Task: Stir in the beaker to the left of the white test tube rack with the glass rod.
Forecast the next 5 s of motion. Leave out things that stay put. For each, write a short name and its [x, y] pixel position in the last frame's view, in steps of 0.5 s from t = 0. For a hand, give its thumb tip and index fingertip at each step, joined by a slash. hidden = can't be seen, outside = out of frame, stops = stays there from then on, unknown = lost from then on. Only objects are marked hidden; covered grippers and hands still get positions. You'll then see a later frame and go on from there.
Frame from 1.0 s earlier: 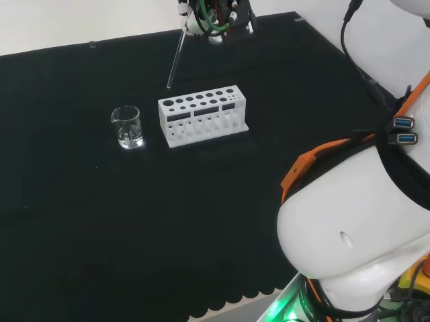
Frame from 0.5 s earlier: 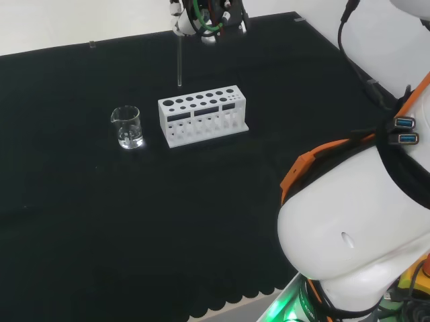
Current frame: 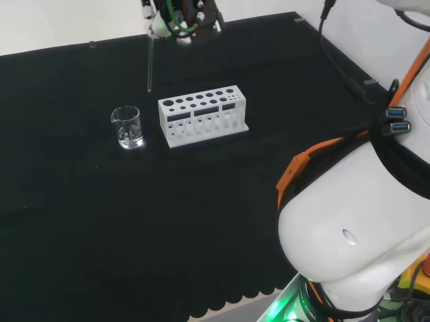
glass rod: [150, 57] [123, 73] [121, 77] [120, 81] [124, 78] [127, 80] [127, 89] [129, 99] [131, 99] [134, 95] [130, 95]
five-fingered robot hand: [154, 33]/[150, 32] [126, 48]/[121, 46] [124, 52]/[119, 50] [122, 56]/[118, 54] [126, 53]/[121, 51] [128, 55]/[123, 53] [129, 65]/[124, 63] [131, 76]/[127, 75] [134, 76]/[129, 74] [136, 72]/[131, 71] [132, 71]/[127, 70]

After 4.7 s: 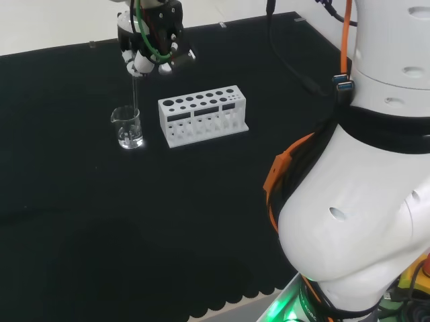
glass rod: [135, 94] [126, 96] [122, 97] [125, 96] [128, 96] [124, 91] [125, 86] [134, 93] [132, 98] [124, 97] [118, 97]
five-fingered robot hand: [137, 70]/[132, 69] [128, 72]/[124, 70] [124, 72]/[120, 71] [128, 72]/[123, 71] [131, 72]/[126, 71] [126, 66]/[121, 65] [128, 61]/[123, 60] [140, 69]/[135, 67] [138, 74]/[134, 72] [127, 73]/[122, 71] [120, 72]/[116, 71]

